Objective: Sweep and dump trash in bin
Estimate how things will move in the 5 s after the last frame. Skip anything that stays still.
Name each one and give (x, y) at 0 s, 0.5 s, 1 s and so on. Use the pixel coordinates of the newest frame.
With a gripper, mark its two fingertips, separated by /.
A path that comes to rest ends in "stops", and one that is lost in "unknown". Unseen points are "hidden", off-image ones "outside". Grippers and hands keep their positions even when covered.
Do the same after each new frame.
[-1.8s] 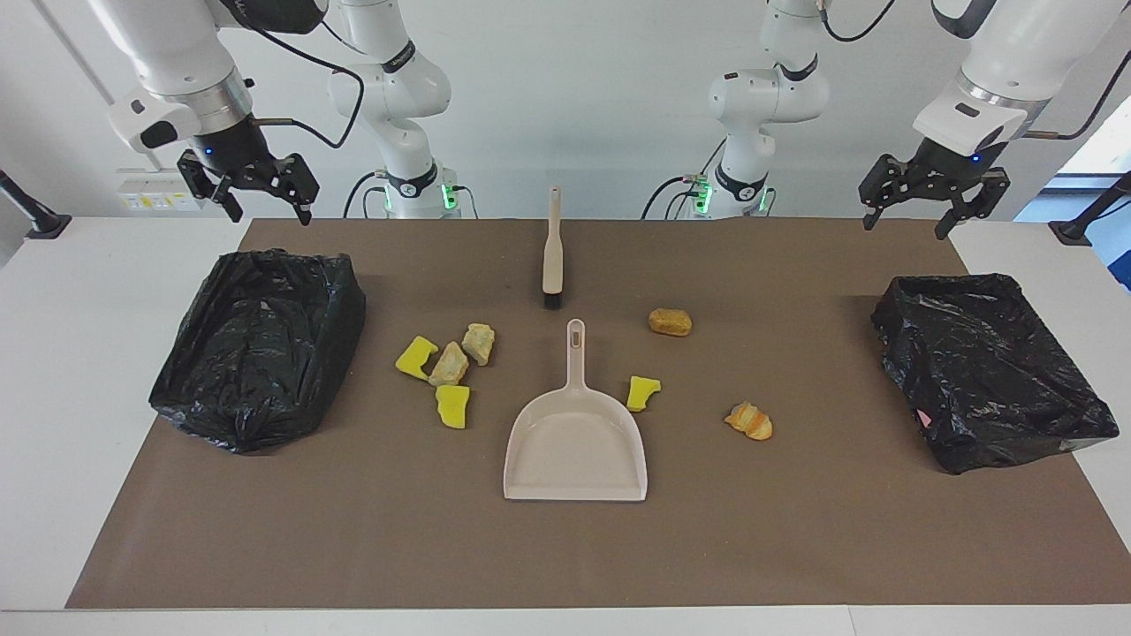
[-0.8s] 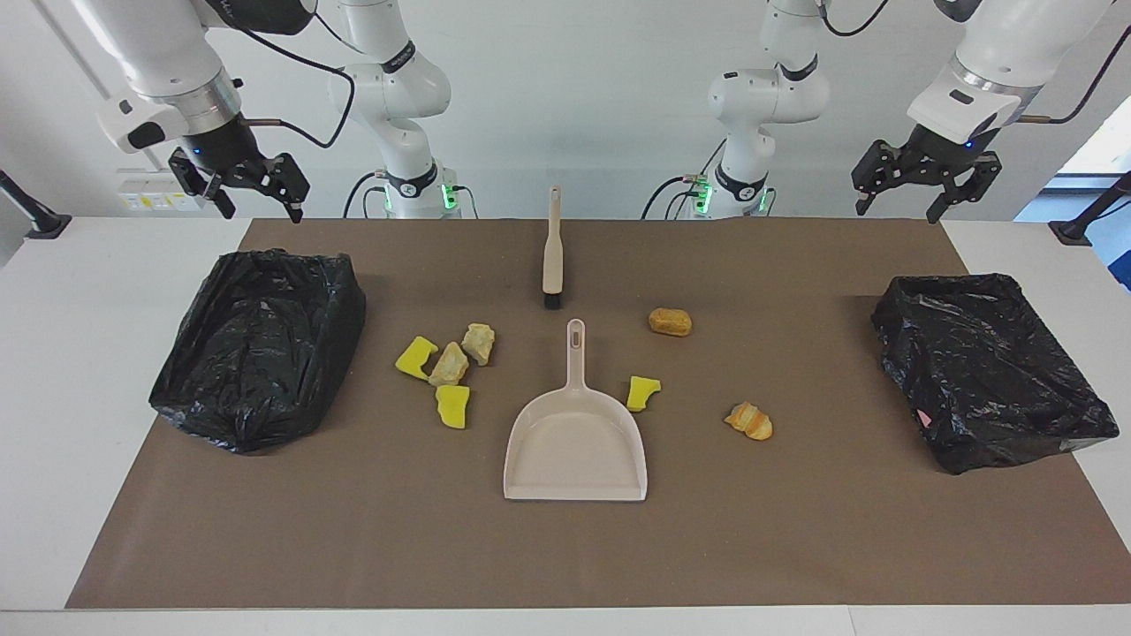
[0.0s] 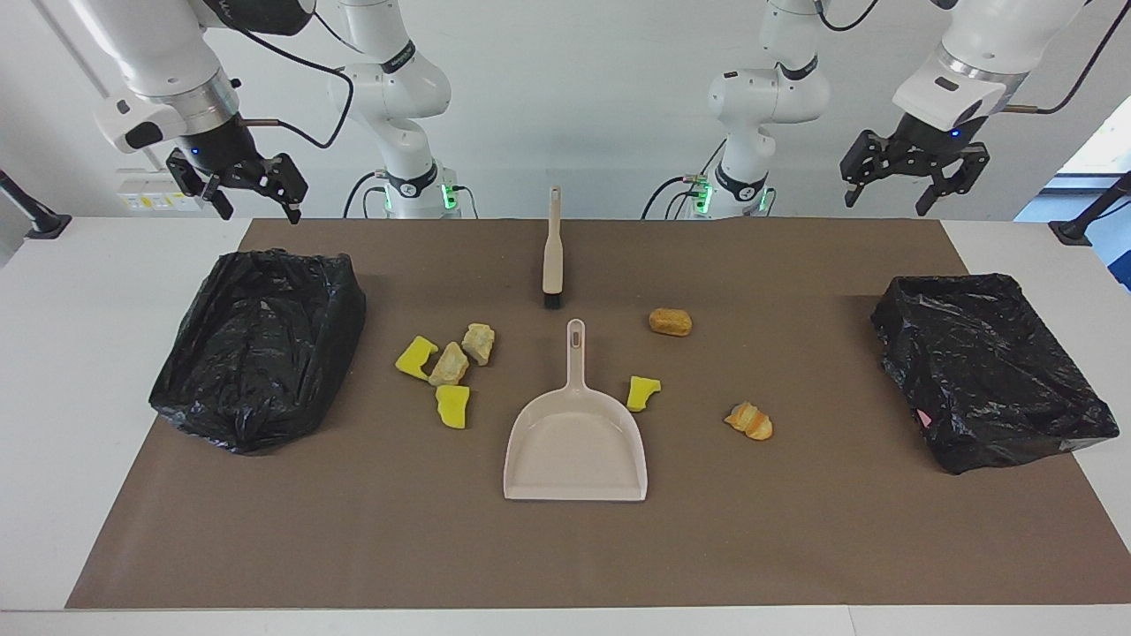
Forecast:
beige dustpan: (576, 436) (576, 436) (576, 436) (576, 436) (576, 436) (576, 436) (576, 436) (577, 437) (577, 439) (577, 434) (580, 413)
beige hand brush: (553, 253) (553, 253) (553, 253) (553, 253) (553, 253) hidden hidden hidden (593, 265) (653, 293) (721, 355)
robot's left gripper: (852, 202)/(919, 210) (728, 208)/(788, 218) (615, 222)/(664, 231) (555, 219)/(598, 226) (537, 218)/(577, 223) (537, 222)/(576, 226) (541, 226)/(572, 230) (552, 232)/(563, 233) (589, 238)/(600, 239) (652, 248)/(665, 249) (720, 308)/(734, 311)
robot's right gripper: (232, 215)/(295, 219) (264, 258)/(325, 262) (371, 334)/(427, 342) (453, 359)/(509, 361) (518, 364)/(570, 367) (546, 370)/(596, 373) (543, 357)/(591, 358) (548, 353)/(593, 352) (566, 357)/(583, 356) (545, 359)/(561, 356) (519, 347)/(533, 337)

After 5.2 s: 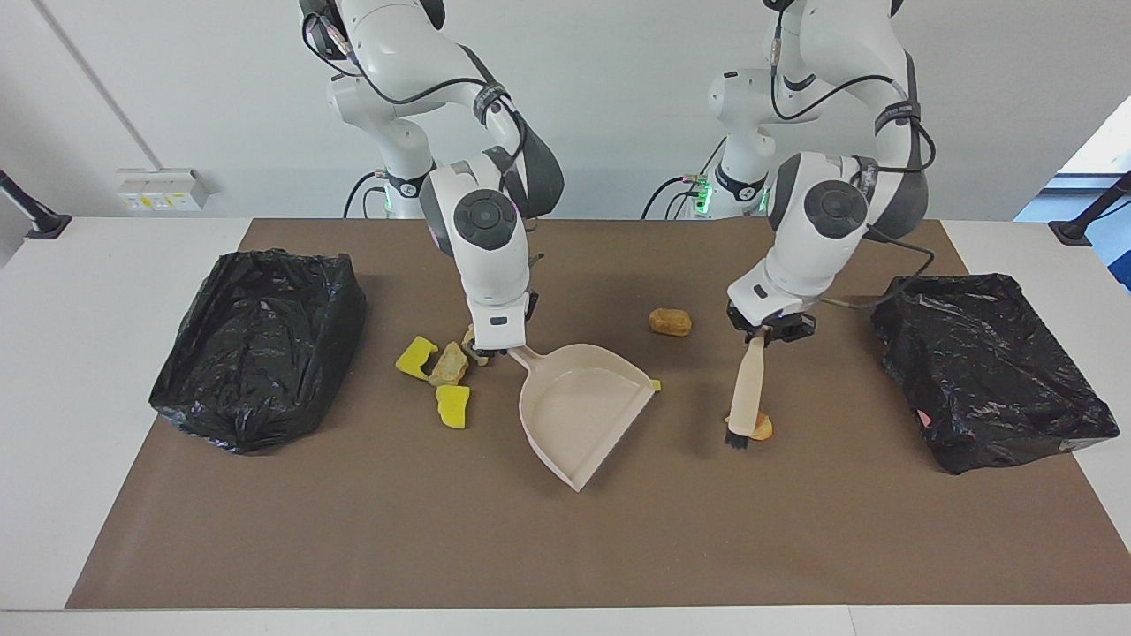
beige dustpan: (580, 403) (561, 372) (567, 363) (580, 357) (580, 355) (582, 350) (583, 336) (582, 336) (575, 339) stops
beige hand brush: (747, 389) (814, 440) (776, 416) (691, 386) (633, 347) (655, 319) (700, 289) (693, 298) (658, 309) (605, 307) (602, 299)
yellow sponge piece: (643, 392) (643, 392) (643, 392) (640, 391) (590, 368) (579, 371) (583, 357) (580, 358) (571, 360) (565, 359) (560, 364)
small croissant: (749, 420) (749, 420) (738, 415) (669, 377) (599, 335) (578, 338) (580, 325) (579, 325) (572, 326) (565, 324) (558, 326)
brown oval bread roll: (670, 322) (670, 322) (670, 322) (670, 322) (670, 322) (670, 322) (670, 322) (666, 323) (636, 328) (589, 332) (580, 334)
robot's left gripper: (750, 341)/(764, 345) (821, 389)/(835, 394) (787, 368)/(801, 372) (701, 341)/(714, 346) (642, 303)/(654, 308) (653, 273)/(666, 274) (670, 254)/(681, 249) (661, 269)/(671, 264) (635, 278)/(646, 276) (590, 269)/(603, 270) (597, 255)/(609, 256)
robot's right gripper: (502, 350)/(513, 338) (476, 348)/(482, 333) (487, 345)/(492, 330) (503, 340)/(507, 326) (503, 338)/(508, 324) (503, 335)/(507, 321) (506, 329)/(508, 315) (505, 327)/(507, 314) (496, 318)/(501, 305) stops

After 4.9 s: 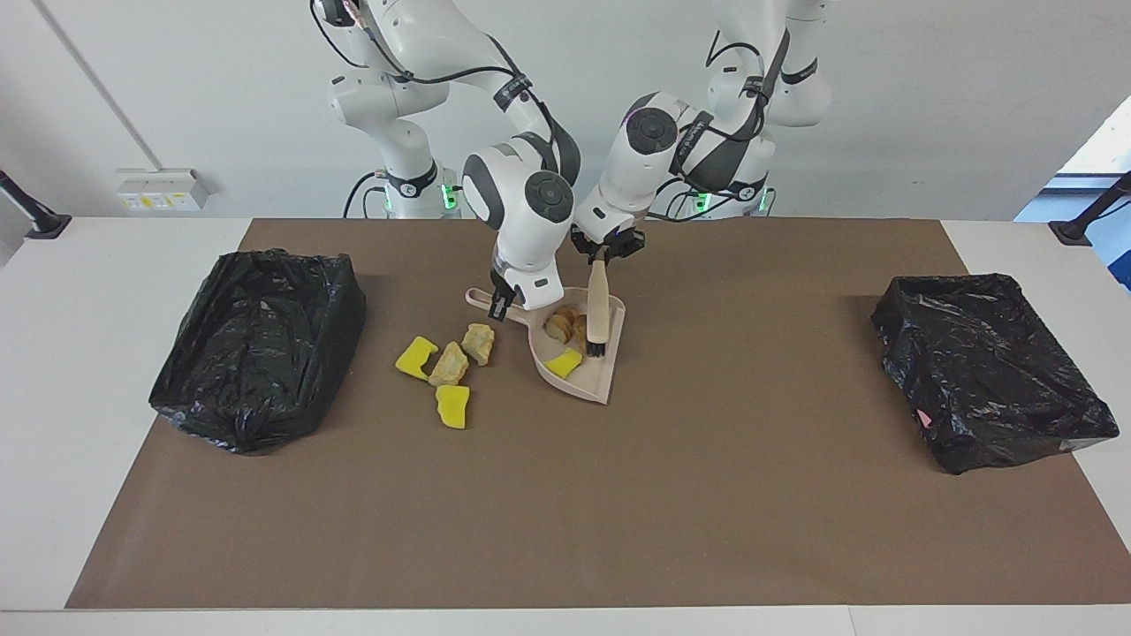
beige dustpan: (573, 337) (560, 345) (528, 349) (436, 345) (340, 339) (226, 319) (181, 307) (169, 305) (155, 299) (237, 309) (356, 348)
beige hand brush: (597, 304) (617, 282) (630, 262) (614, 252) (602, 244) stops
yellow sponge piece: (564, 362) (548, 369) (510, 374) (412, 370) (311, 361) (201, 341) (182, 335) (212, 344) (224, 348) (217, 352) (210, 355)
small croissant: (560, 325) (551, 329) (521, 331) (438, 323) (349, 314) (239, 298) (215, 288) (256, 304) (269, 309) hidden hidden
brown oval bread roll: (581, 332) (576, 340) (548, 347) (459, 344) (363, 335) (255, 318) (230, 311) (280, 332) (295, 337) hidden hidden
robot's left gripper: (591, 261)/(603, 263) (609, 239)/(621, 239) (617, 227)/(629, 226) (601, 220)/(612, 219) (588, 221)/(599, 221) (587, 221)/(597, 220) (571, 224)/(605, 225) (607, 237)/(655, 241) (698, 243)/(755, 252) (780, 224)/(844, 231) (803, 212)/(868, 218)
robot's right gripper: (495, 315)/(500, 303) (493, 316)/(498, 303) (454, 312)/(463, 299) (381, 299)/(393, 287) (262, 285)/(276, 272) (137, 262)/(153, 250) (76, 248)/(91, 235) (75, 254)/(88, 239) (46, 239)/(58, 222) (106, 200)/(124, 189) (281, 258)/(301, 252)

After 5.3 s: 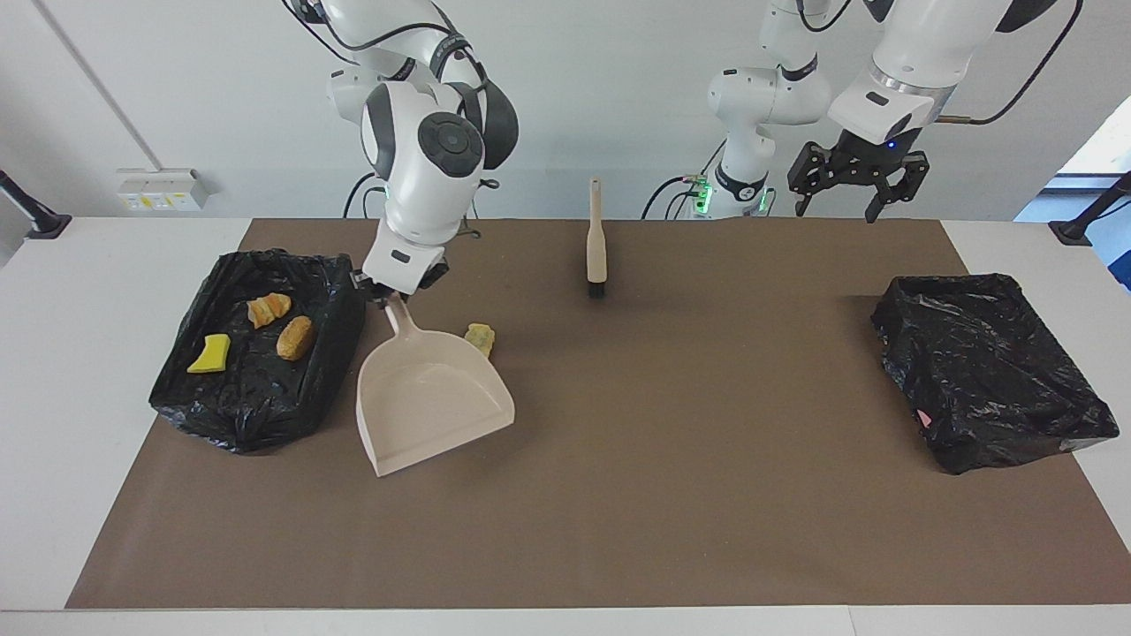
beige dustpan: (428, 392) (545, 430) (598, 438) (617, 429) stops
robot's left gripper: (803, 212)/(868, 217) (800, 211)/(865, 217) (791, 208)/(856, 215) (796, 210)/(862, 217) (798, 211)/(865, 224) (756, 288)/(821, 302) (677, 353)/(736, 360) (630, 369)/(685, 372) (592, 366)/(643, 367) (588, 368)/(636, 369) (603, 371)/(620, 371)
robot's right gripper: (375, 301)/(393, 297) (531, 339)/(550, 339) (588, 352)/(605, 351) (602, 349)/(618, 348) (588, 346)/(637, 341) (585, 304)/(635, 302) (579, 258)/(626, 263) (590, 231)/(633, 234) (577, 207)/(618, 209) (576, 207)/(615, 208) (590, 210)/(603, 210)

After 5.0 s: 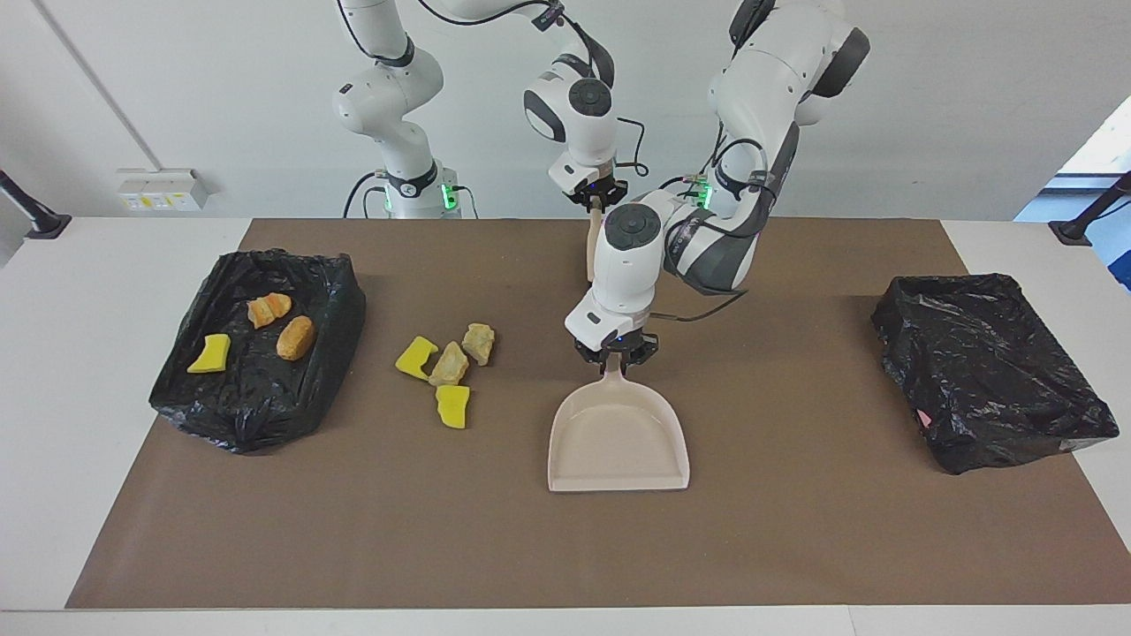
beige dustpan: (619, 429) (612, 428) (613, 410) (615, 400) (608, 384) (604, 372) stops
beige hand brush: (596, 242) (589, 248) (573, 251) (515, 264) (427, 296) (386, 319) (414, 333) (465, 333) (513, 327) (550, 322) (543, 323)
yellow sponge piece: (415, 357) (415, 357) (415, 357) (415, 357) (415, 357) (416, 357) (439, 356) (483, 350) (528, 343) (570, 340) (602, 338)
ridged pastry piece: (449, 366) (449, 366) (449, 366) (449, 366) (449, 366) (449, 366) (464, 367) (503, 369) (544, 372) (579, 376) (604, 379)
tan bread chunk: (479, 343) (479, 343) (479, 343) (479, 343) (479, 343) (479, 343) (482, 342) (503, 332) (533, 319) (552, 312) (550, 314)
robot's left gripper: (602, 371)/(622, 372) (615, 364)/(632, 367) (647, 350)/(661, 359) (661, 354)/(672, 366) (663, 351)/(669, 365) (661, 342)/(665, 356) stops
robot's right gripper: (589, 210)/(603, 210) (586, 217)/(597, 217) (568, 210)/(579, 211) (508, 216)/(520, 216) (422, 248)/(435, 249) (377, 267)/(390, 270) (404, 285)/(417, 286) (457, 282)/(469, 282) (508, 278)/(520, 277) (553, 275)/(565, 274) (550, 261)/(563, 259)

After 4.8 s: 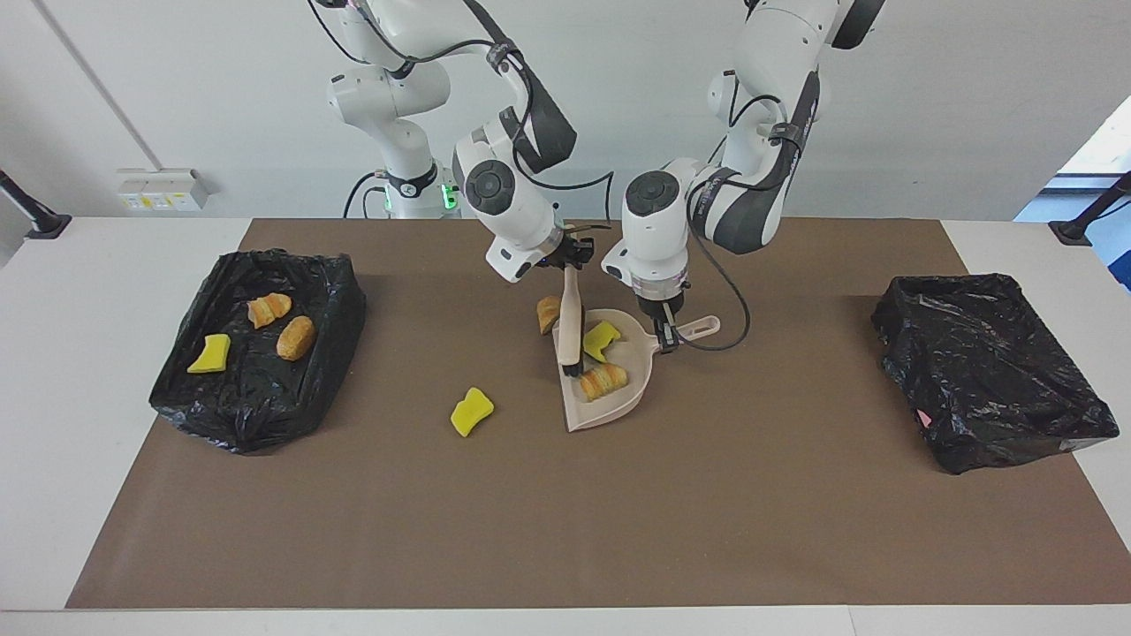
beige dustpan: (604, 364) (609, 361) (624, 356) (637, 343) (643, 332) (647, 325) stops
beige hand brush: (569, 318) (501, 331) (432, 359) (438, 384) (484, 366) (508, 337) (510, 320) (551, 303) (595, 296) (610, 292) (585, 279)
yellow sponge piece: (601, 339) (603, 337) (616, 331) (628, 320) (633, 310) (637, 304) (639, 298) (640, 297) (659, 304) stops
yellow sponge piece: (470, 412) (470, 412) (470, 412) (480, 403) (511, 373) (532, 348) (538, 336) (576, 325) (620, 326) stops
ridged pastry piece: (603, 380) (606, 377) (622, 372) (637, 359) (642, 348) (646, 339) (648, 333) stops
tan bread chunk: (550, 314) (550, 314) (550, 314) (550, 314) (550, 314) (550, 314) (553, 311) (576, 303) (621, 300) (636, 302) (633, 302)
robot's left gripper: (661, 339)/(665, 352) (663, 338)/(667, 351) (682, 330)/(687, 343) (691, 315)/(697, 328) (696, 305)/(701, 317) (699, 298)/(705, 310) stops
robot's right gripper: (566, 267)/(578, 266) (499, 265)/(513, 264) (412, 300)/(426, 299) (404, 334)/(417, 331) (454, 317)/(466, 313) (486, 283)/(498, 280) (491, 268)/(502, 266) (533, 260)/(544, 258) (587, 254)/(599, 251) (604, 248)/(616, 245) (573, 232)/(585, 229)

